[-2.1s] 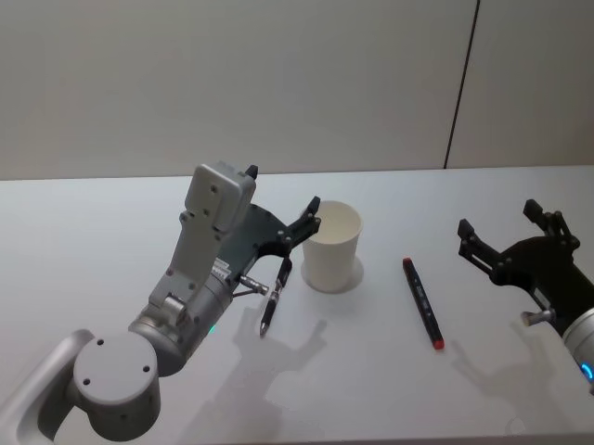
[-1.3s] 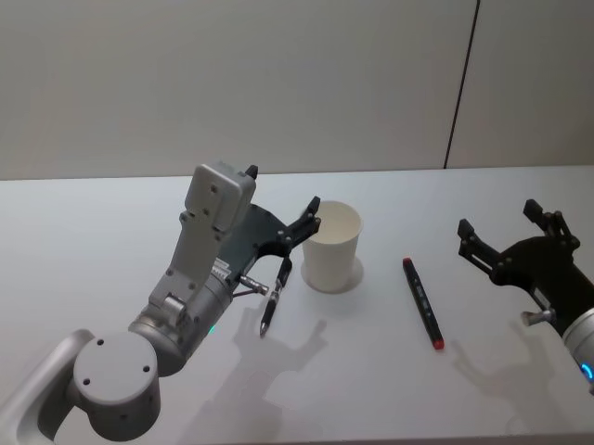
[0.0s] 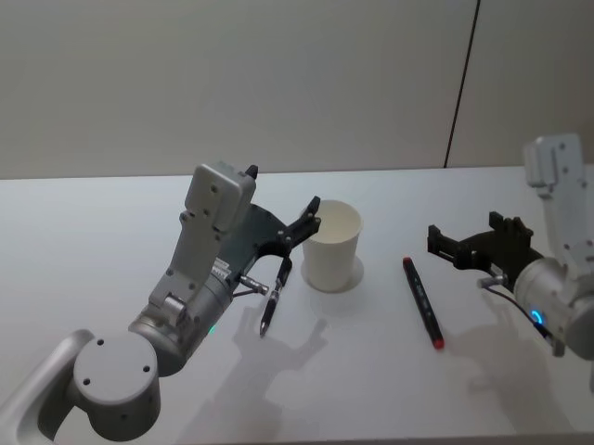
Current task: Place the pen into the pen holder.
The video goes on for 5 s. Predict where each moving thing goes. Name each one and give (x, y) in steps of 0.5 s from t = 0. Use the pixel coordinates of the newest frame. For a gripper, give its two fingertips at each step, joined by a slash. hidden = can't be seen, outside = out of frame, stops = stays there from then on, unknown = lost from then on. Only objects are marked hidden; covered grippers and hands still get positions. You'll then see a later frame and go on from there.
black marker with red ends: (422, 303) (422, 303) (422, 303) (422, 303) (422, 303) (422, 303) (422, 303) (425, 303) (427, 302) (428, 296) (427, 270)
robot's right gripper: (431, 233)/(489, 219) (420, 243)/(475, 230) (409, 253)/(461, 240) (403, 261)/(454, 247) (401, 268)/(451, 254) (399, 271)/(448, 259) (393, 273)/(441, 260) (396, 273)/(431, 263) (406, 272)/(418, 269) (408, 271)/(417, 268) (409, 245)/(417, 243)

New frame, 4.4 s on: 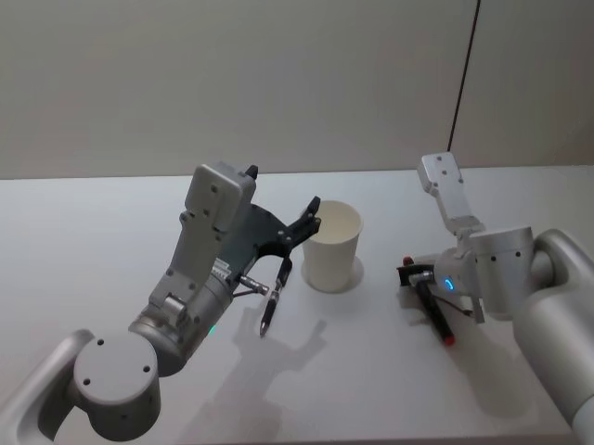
black marker with red ends: (429, 301) (427, 275) (425, 249) (417, 213) (407, 176) (380, 157) (352, 155) (336, 160) (331, 168) (333, 184) (321, 225)
robot's right gripper: (408, 272)/(416, 269) (409, 253)/(418, 251) (405, 214)/(414, 212) (397, 175)/(407, 172) (387, 135)/(397, 132) (362, 116)/(371, 112) (333, 117)/(342, 112) (318, 123)/(326, 119) (315, 132)/(323, 128) (319, 143)/(328, 138) (313, 155)/(338, 140)

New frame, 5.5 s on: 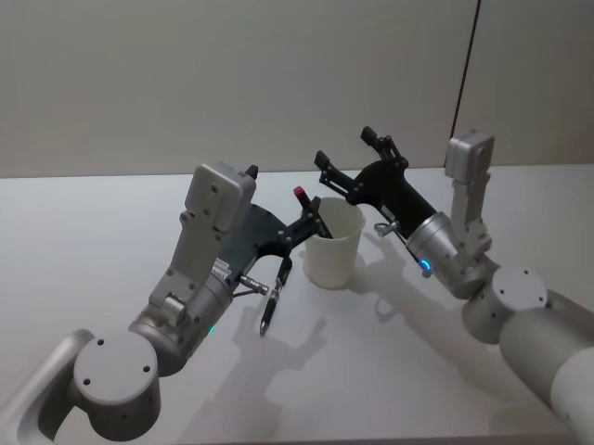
robot's left gripper: (252, 172)/(311, 202) (252, 172)/(311, 202) (252, 172)/(311, 202) (252, 172)/(311, 202) (252, 172)/(311, 202) (252, 172)/(311, 202) (252, 172)/(311, 202) (251, 182)/(309, 212) (250, 202)/(306, 231) (247, 226)/(300, 252) (240, 250)/(291, 272)
robot's right gripper: (318, 155)/(362, 131) (341, 147)/(386, 128) (380, 156)/(429, 138) (422, 179)/(474, 162) (443, 202)/(496, 183) (448, 215)/(501, 194) (449, 219)/(502, 198) stops

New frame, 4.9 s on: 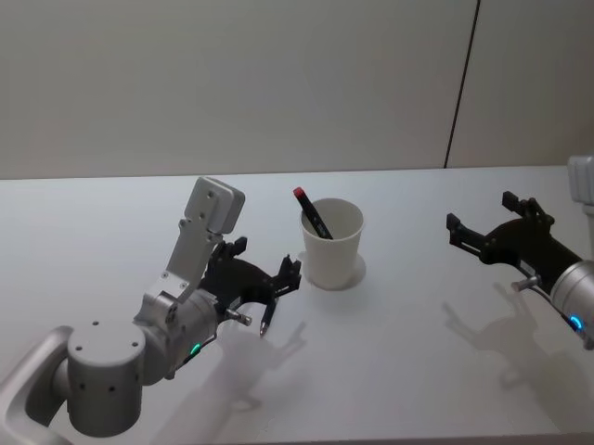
black and clear ballpoint pen: (276, 295) (276, 295) (276, 295) (276, 295) (276, 295) (276, 295) (279, 293) (284, 292) (279, 288) (265, 267) (248, 242)
robot's left gripper: (242, 245)/(293, 268) (234, 264)/(284, 285) (234, 274)/(283, 295) (239, 280)/(288, 300) (241, 286)/(289, 305) (244, 291)/(289, 308) (259, 299)/(282, 307) (271, 308)/(278, 310) (266, 306)/(273, 308) (249, 281)/(257, 283) (231, 259)/(239, 262)

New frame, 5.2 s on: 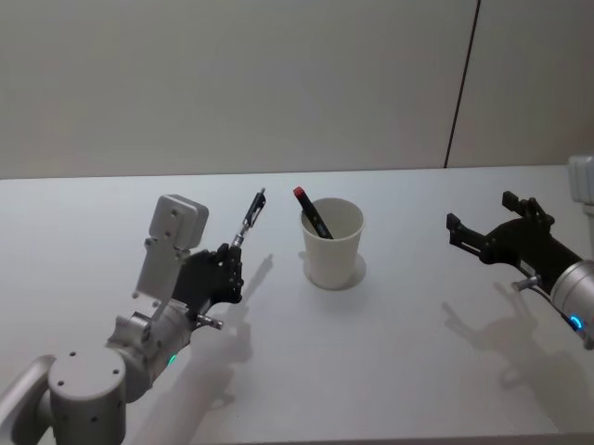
black and clear ballpoint pen: (241, 233) (251, 214) (291, 202) (337, 204) (371, 214) (399, 223) (405, 227) stops
robot's left gripper: (225, 252)/(233, 255) (229, 230)/(238, 234) (268, 219)/(276, 224) (317, 220)/(324, 227) (354, 231)/(360, 239) (368, 240)/(374, 248) (373, 244)/(379, 252) stops
robot's right gripper: (449, 221)/(502, 199) (449, 221)/(502, 199) (449, 221)/(502, 199) (449, 221)/(502, 199) (449, 221)/(502, 199) (449, 221)/(502, 199) (450, 220)/(503, 198) (461, 224)/(512, 203) (469, 239)/(516, 219) (466, 242)/(508, 225) (447, 240)/(485, 227)

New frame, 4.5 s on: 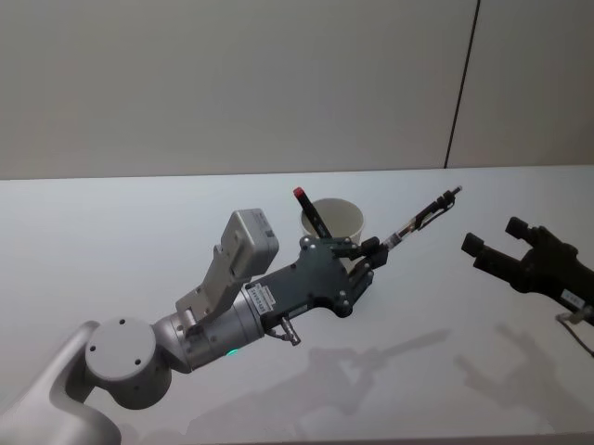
black and clear ballpoint pen: (407, 229) (407, 229) (407, 229) (407, 229) (407, 229) (407, 229) (407, 228) (411, 224) (420, 215) (429, 207) (415, 193)
robot's left gripper: (375, 245)/(381, 253) (375, 245)/(381, 253) (375, 245)/(381, 253) (375, 245)/(381, 253) (375, 245)/(381, 253) (375, 245)/(381, 253) (375, 245)/(381, 253) (373, 240)/(385, 257) (366, 227)/(396, 269) (361, 222)/(399, 276) (361, 222)/(399, 276)
robot's right gripper: (466, 242)/(508, 225) (447, 240)/(485, 227) (427, 227)/(465, 223) (412, 214)/(449, 216) (408, 207)/(442, 214) (415, 206)/(434, 211) (428, 201)/(433, 203) (433, 194)/(438, 196) (434, 193)/(439, 195) (445, 180)/(451, 180) (434, 159)/(440, 158)

